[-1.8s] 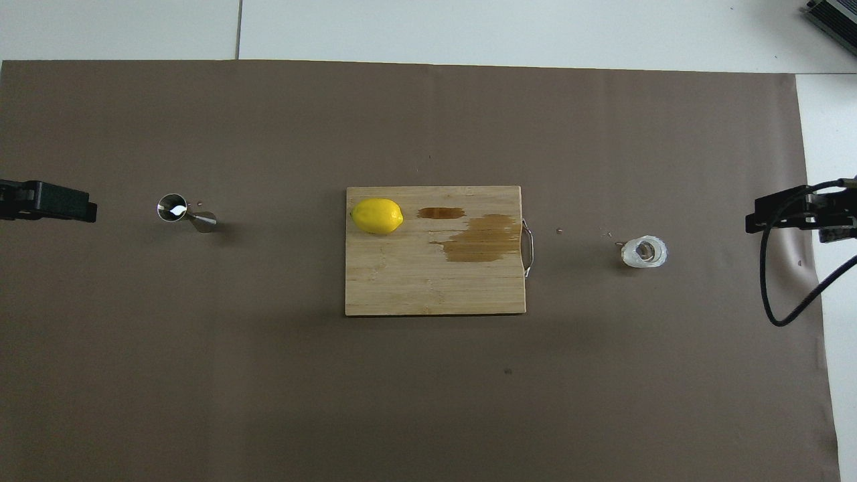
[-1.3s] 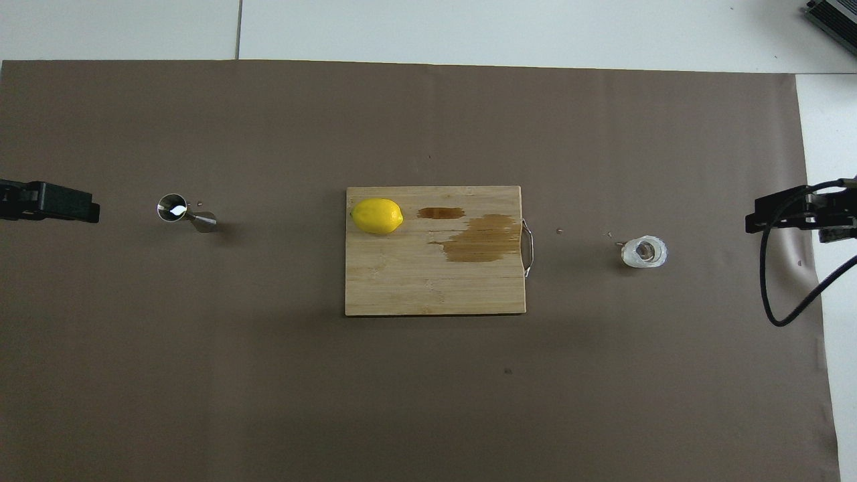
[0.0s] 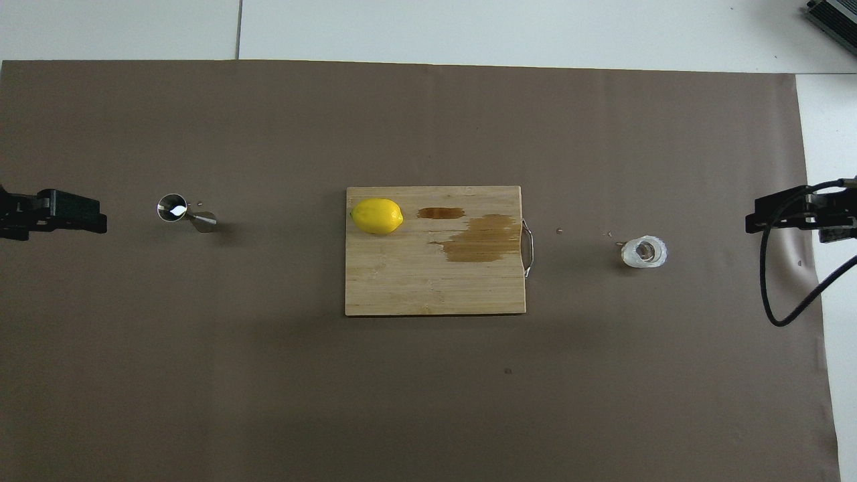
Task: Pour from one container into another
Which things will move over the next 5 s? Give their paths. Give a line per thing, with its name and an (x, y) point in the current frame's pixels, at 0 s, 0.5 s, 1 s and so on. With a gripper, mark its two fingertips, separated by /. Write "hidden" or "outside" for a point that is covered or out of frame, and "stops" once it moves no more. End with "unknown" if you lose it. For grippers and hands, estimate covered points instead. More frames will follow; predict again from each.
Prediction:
robot's left gripper: (94, 224)/(20, 235) (92, 232)/(34, 261) (132, 230)/(101, 282) (157, 238)/(137, 291) (145, 203)/(135, 260) (144, 181)/(139, 237) (147, 175)/(146, 228) (150, 169)/(152, 220) (163, 173)/(165, 222) (172, 178)/(172, 226) (174, 180)/(174, 228)

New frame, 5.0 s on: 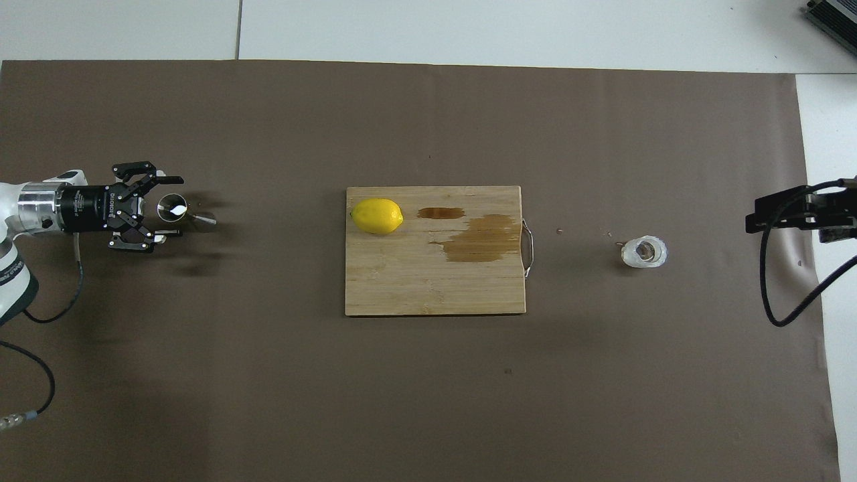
metal jigger: (186, 213) (186, 213) (186, 213) (186, 213) (186, 213) (187, 216) (193, 218) (224, 215) (298, 207) (356, 206) (418, 208)
robot's left gripper: (175, 180)/(174, 228) (177, 185)/(176, 233) (179, 190)/(177, 234) (179, 194)/(177, 233) (179, 198)/(177, 231) (181, 203)/(180, 227) (196, 204)/(193, 228) (242, 200)/(236, 224) (307, 190)/(301, 216) (385, 191)/(380, 217) (457, 193)/(457, 218)

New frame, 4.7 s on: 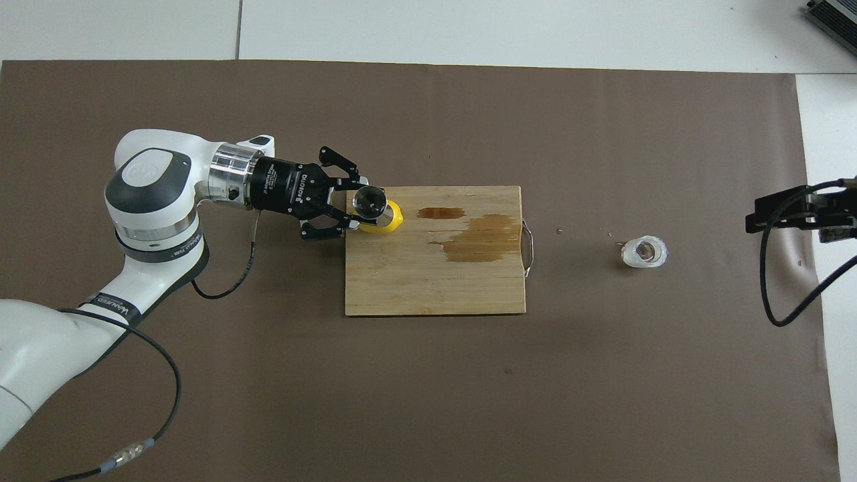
metal jigger: (374, 206) (439, 208) (473, 219) (479, 226) (477, 242) (466, 245) (468, 246) stops
robot's left gripper: (410, 188)/(407, 213) (472, 200)/(472, 225) (481, 214)/(480, 238) (475, 217)/(475, 241) (477, 233)/(480, 257) (463, 228)/(468, 252) (467, 231)/(472, 253) (469, 234)/(475, 256) (465, 234)/(471, 254) (458, 225)/(468, 260) (454, 218)/(465, 262)

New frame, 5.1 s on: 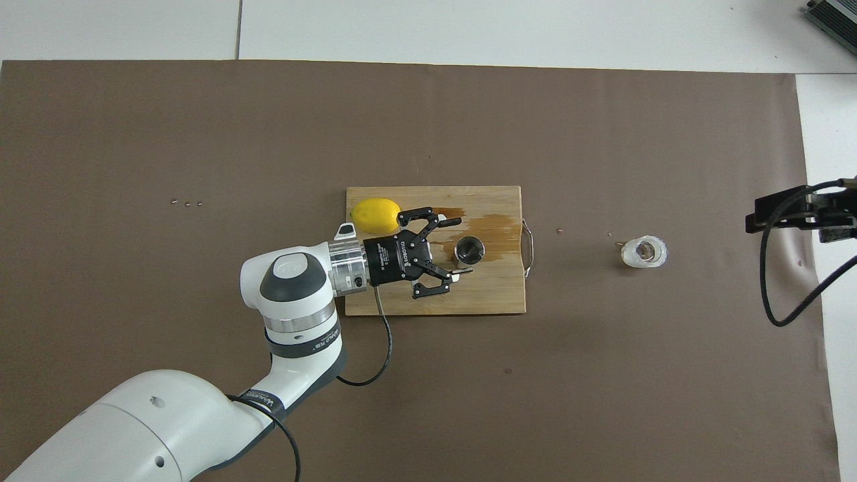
robot's left gripper: (457, 219)/(466, 264) (459, 217)/(465, 267) (429, 192)/(428, 250) (368, 175)/(353, 231) (319, 168)/(290, 215) (278, 168)/(230, 197) (214, 162)/(148, 173) (138, 172)/(61, 180) (112, 189)/(35, 192) (142, 214)/(71, 219) (118, 212)/(42, 208)
robot's right gripper: (823, 233)/(753, 224) (822, 238)/(753, 234) (808, 218)/(750, 245) (803, 212)/(778, 268) (754, 225)/(754, 278) (698, 203)/(696, 251) (656, 215)/(657, 260) (653, 219)/(657, 265) (644, 225)/(648, 270) (639, 227)/(644, 272) (634, 236)/(636, 264)

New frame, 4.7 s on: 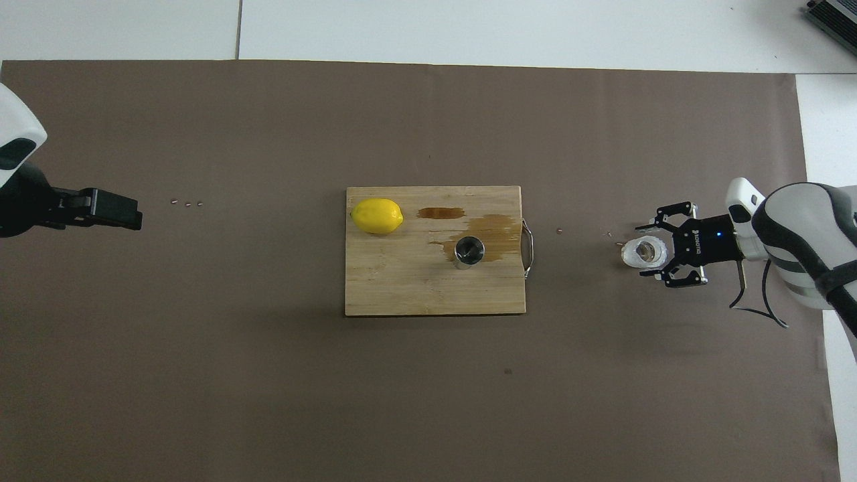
small clear glass: (644, 252) (643, 250) (631, 240) (606, 230) (551, 224) (525, 231) (503, 238) (501, 241) (498, 243) (497, 245) hidden
robot's left gripper: (137, 219)/(66, 223) (105, 206)/(27, 202) (102, 202)/(24, 198) (108, 197)/(33, 194) (112, 197)/(36, 193) (107, 199)/(30, 194) (105, 202)/(28, 197) (113, 204)/(37, 198) stops
robot's right gripper: (637, 228)/(642, 271) (634, 238)/(636, 262) (627, 231)/(629, 256) (589, 216)/(589, 242) (549, 213)/(546, 239) (524, 217)/(521, 245) (511, 226)/(508, 254) (507, 227)/(505, 256) stops

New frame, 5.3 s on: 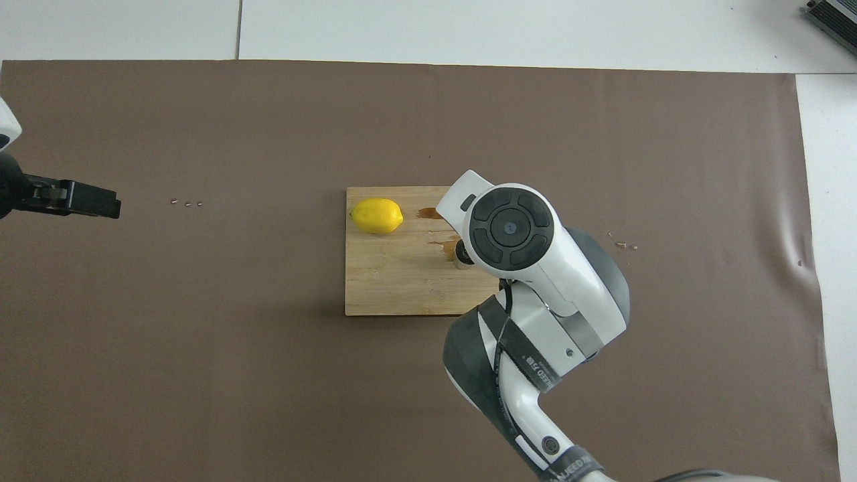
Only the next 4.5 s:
small clear glass: hidden hidden hidden hidden hidden hidden (503, 229) (571, 205) (611, 214) (638, 239)
robot's right gripper: (504, 224)/(507, 254) (501, 226)/(504, 255) (500, 225)/(503, 255) (500, 225)/(503, 255) (500, 224)/(502, 253) (496, 226)/(497, 256) (507, 215)/(505, 245) (573, 191)/(571, 221) (626, 212)/(625, 240) (628, 227)/(626, 253)

